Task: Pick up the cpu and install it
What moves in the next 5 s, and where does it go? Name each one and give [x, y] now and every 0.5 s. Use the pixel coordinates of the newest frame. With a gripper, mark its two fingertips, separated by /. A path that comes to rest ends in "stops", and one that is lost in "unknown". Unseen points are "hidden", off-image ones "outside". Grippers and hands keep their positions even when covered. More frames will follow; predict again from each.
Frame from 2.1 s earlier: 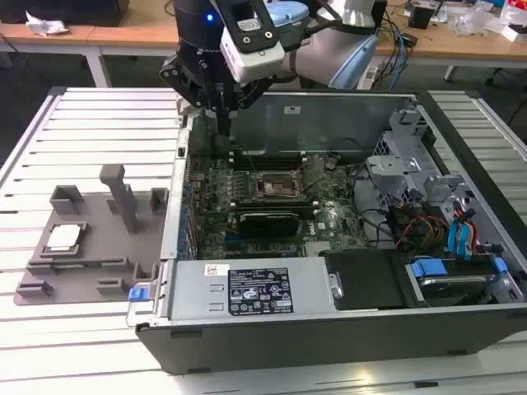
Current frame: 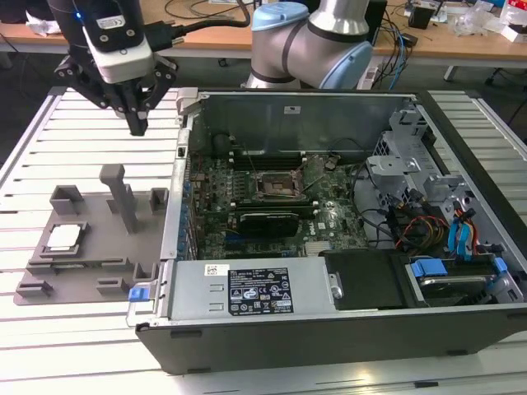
gripper: [145, 139]/[145, 139] [133, 139]/[133, 139] [122, 140]/[122, 140] [108, 140]/[107, 140] [98, 141]/[97, 141] [86, 141]/[85, 141] [74, 142]/[73, 142] [67, 143]/[66, 143] [61, 143]/[61, 143] [51, 143]/[51, 143] [43, 144]/[42, 144]

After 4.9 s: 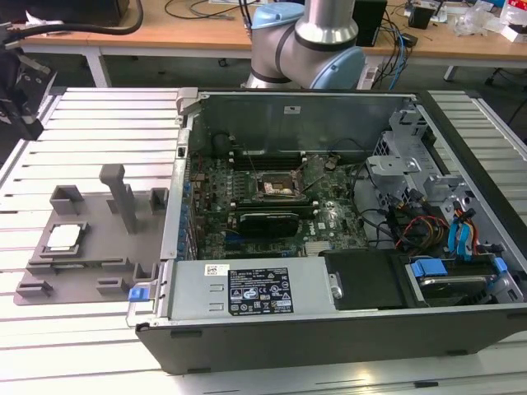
gripper: [44, 144]/[44, 144] [34, 145]/[33, 145] [21, 146]/[20, 146] [21, 146]/[20, 146] [21, 146]/[20, 146] [21, 146]/[20, 146] [33, 146]/[7, 146] [42, 144]/outside [43, 145]/outside [46, 149]/outside [48, 153]/outside

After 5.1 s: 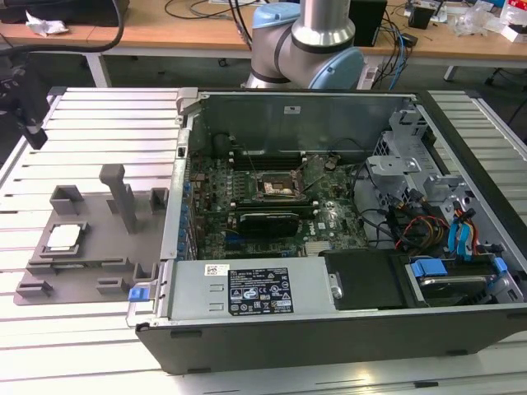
gripper: [48, 153]/[0, 152] [50, 156]/[3, 155] [52, 160]/[5, 159] [54, 163]/[8, 162] [55, 166]/[10, 165] [57, 169]/[12, 168] [59, 172]/[14, 171] [60, 174]/[16, 173] [61, 175]/[17, 175] [63, 177]/[19, 177] [64, 179]/[20, 178]

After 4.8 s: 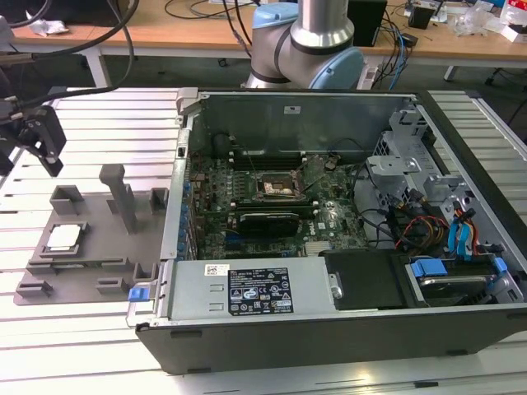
gripper: [63, 178]/[19, 177] [64, 180]/[21, 180] [65, 182]/[22, 181] [67, 184]/[24, 183] [68, 186]/[25, 186] [69, 188]/[26, 187] [70, 189]/[28, 189] [71, 191]/[29, 191] [72, 193]/[30, 192] [73, 195]/[32, 194] [74, 197]/[33, 196]

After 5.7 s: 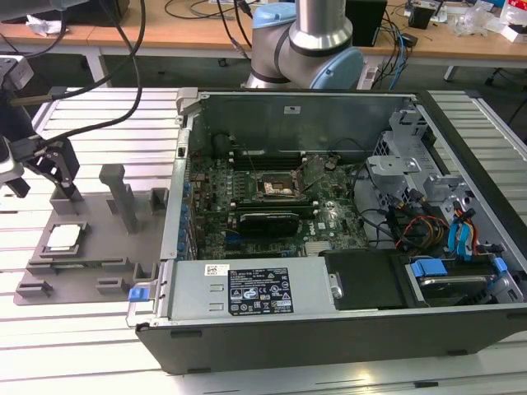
gripper: [76, 199]/[35, 198] [77, 201]/[37, 201] [78, 203]/[38, 203] [79, 206]/[39, 206] [78, 211]/[37, 213] [78, 211]/[37, 213] [79, 213]/[38, 214] [79, 214]/[39, 215] [80, 215]/[40, 217] stops

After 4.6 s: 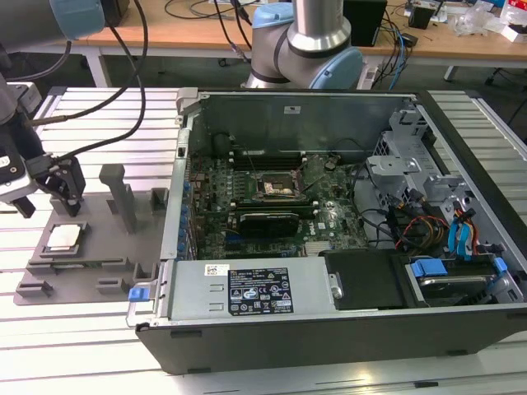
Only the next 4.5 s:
gripper: [81, 217]/[41, 218] [82, 218]/[42, 220] [83, 220]/[43, 221] [84, 221]/[44, 223] [85, 222]/[45, 224] [87, 227]/[49, 228] [88, 228]/[50, 230] [89, 230]/[51, 231] stops

